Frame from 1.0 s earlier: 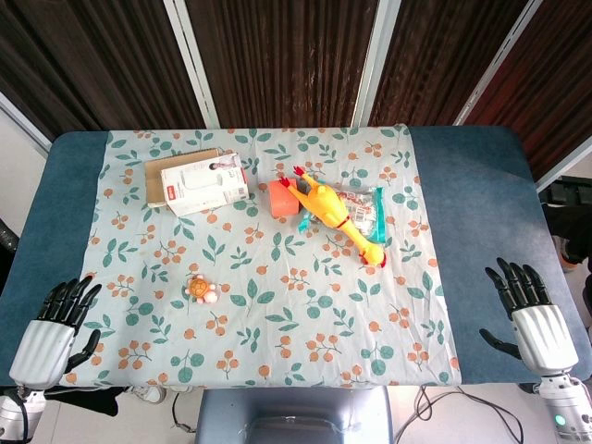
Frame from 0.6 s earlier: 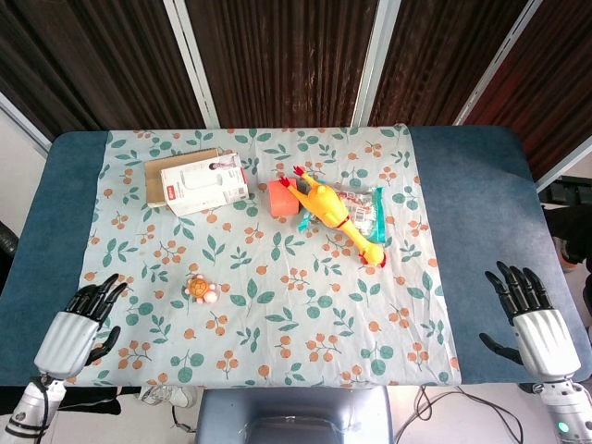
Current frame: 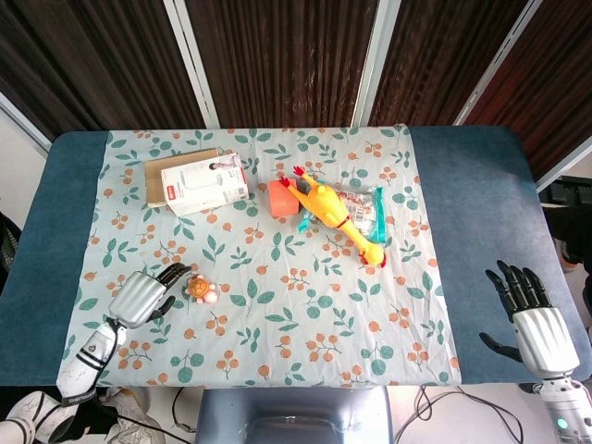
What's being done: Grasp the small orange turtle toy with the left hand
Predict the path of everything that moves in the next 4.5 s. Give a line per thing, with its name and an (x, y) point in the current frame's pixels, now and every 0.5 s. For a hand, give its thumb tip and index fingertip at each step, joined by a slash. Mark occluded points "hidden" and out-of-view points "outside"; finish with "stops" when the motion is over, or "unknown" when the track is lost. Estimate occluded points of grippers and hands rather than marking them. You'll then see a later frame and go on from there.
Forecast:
left robot hand: (173, 297)/(191, 268) (196, 300)/(216, 277) (196, 298)/(206, 282) (196, 291)/(206, 275) (196, 292)/(208, 275) (197, 293)/(208, 277) (198, 291)/(206, 277) (197, 292)/(213, 269) (175, 306)/(191, 272) (117, 327)/(120, 283)

